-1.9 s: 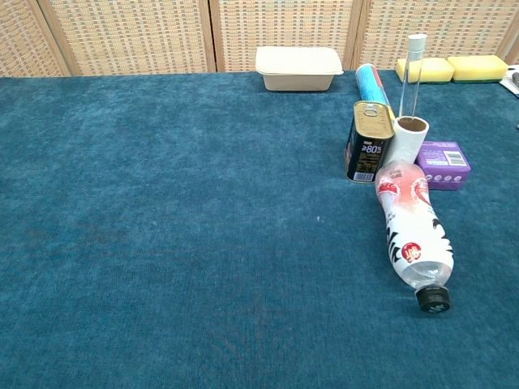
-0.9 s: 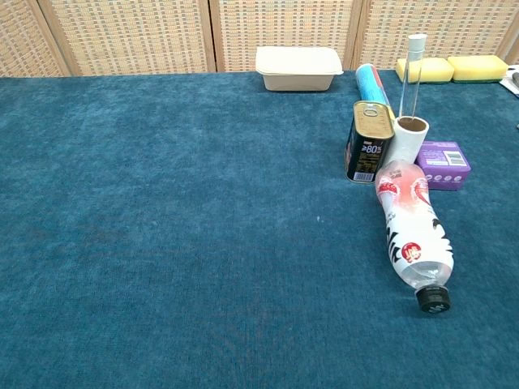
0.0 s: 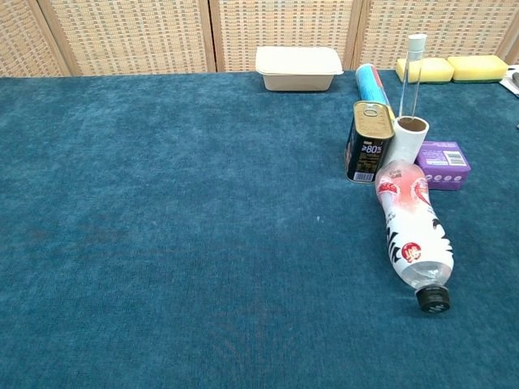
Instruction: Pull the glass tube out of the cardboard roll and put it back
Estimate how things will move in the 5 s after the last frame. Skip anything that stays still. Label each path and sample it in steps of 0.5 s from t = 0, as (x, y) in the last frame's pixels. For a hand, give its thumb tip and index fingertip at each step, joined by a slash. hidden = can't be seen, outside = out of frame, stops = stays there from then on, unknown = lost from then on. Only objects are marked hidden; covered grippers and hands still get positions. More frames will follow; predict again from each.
black five-fingered robot hand: outside (500, 104)/(503, 42) (466, 100)/(474, 50) (442, 100)/(452, 55) (420, 102)/(431, 60) (401, 105)/(413, 66) (399, 109)/(410, 73) (397, 119)/(406, 81) (394, 117)/(402, 85) (390, 119)/(399, 92) (387, 118)/(396, 96)

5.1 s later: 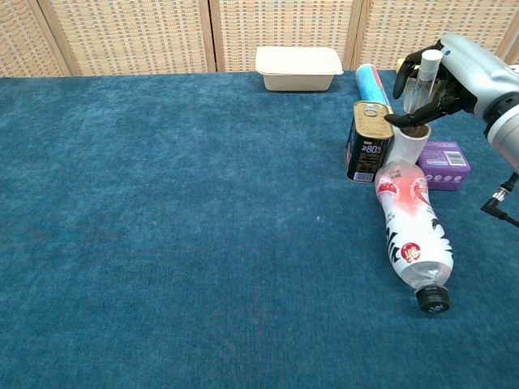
glass tube with white stopper: (415, 111) (414, 111) (412, 108) (410, 102) (411, 92) (418, 78) (421, 62) (422, 47) (424, 29) (436, 24) (461, 7)
black five-fingered robot hand: (386, 118)/(396, 96) (382, 111)/(394, 93) (378, 101)/(397, 85) (375, 91)/(401, 76) (374, 79)/(403, 65) (379, 58)/(411, 43) (380, 31)/(416, 18) (384, 6)/(420, 0) outside outside outside

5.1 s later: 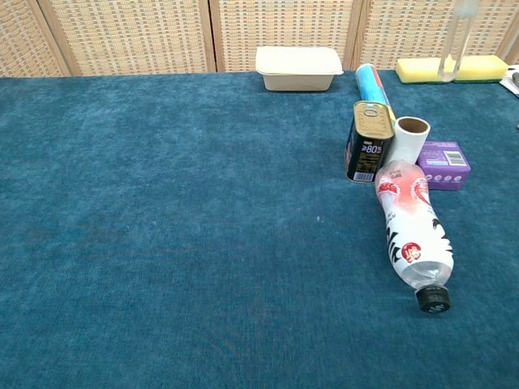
glass tube with white stopper: (466, 3) (481, 12) (490, 31) (499, 25) (513, 19) (517, 32) (507, 25) (478, 23) (444, 36) (433, 41) (435, 39)

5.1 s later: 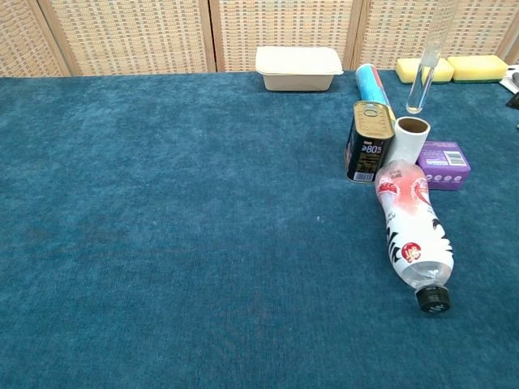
glass tube with white stopper: (435, 38) (428, 51) (429, 49) (438, 46) (437, 51) (431, 61) (429, 67) (428, 75) (426, 80) (423, 84) (423, 88)
black five-fingered robot hand: outside (406, 0)/(439, 0) (406, 0)/(439, 0) (415, 0)/(447, 0) (411, 0)/(444, 0) (402, 1)/(434, 1) (401, 13)/(433, 12) (398, 31)/(431, 28) (394, 43)/(425, 40) (390, 51)/(420, 49) (390, 56)/(421, 54)

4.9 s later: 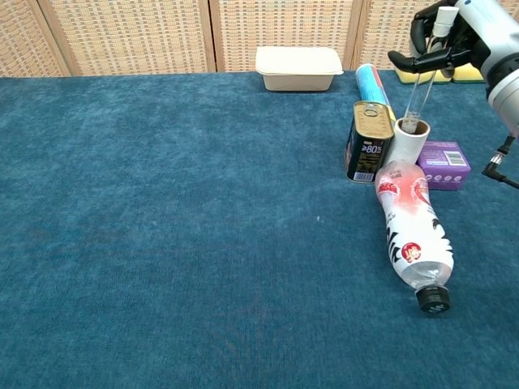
glass tube with white stopper: (423, 87) (424, 92) (424, 93) (426, 94) (420, 98) (417, 102) (424, 100) stops
black five-fingered robot hand: (389, 54)/(421, 52) (392, 65)/(423, 62) (389, 67)/(419, 63) (391, 69)/(416, 62) (391, 70)/(410, 59) (396, 67)/(408, 50) (410, 57)/(416, 32) (448, 30)/(450, 0) outside outside outside

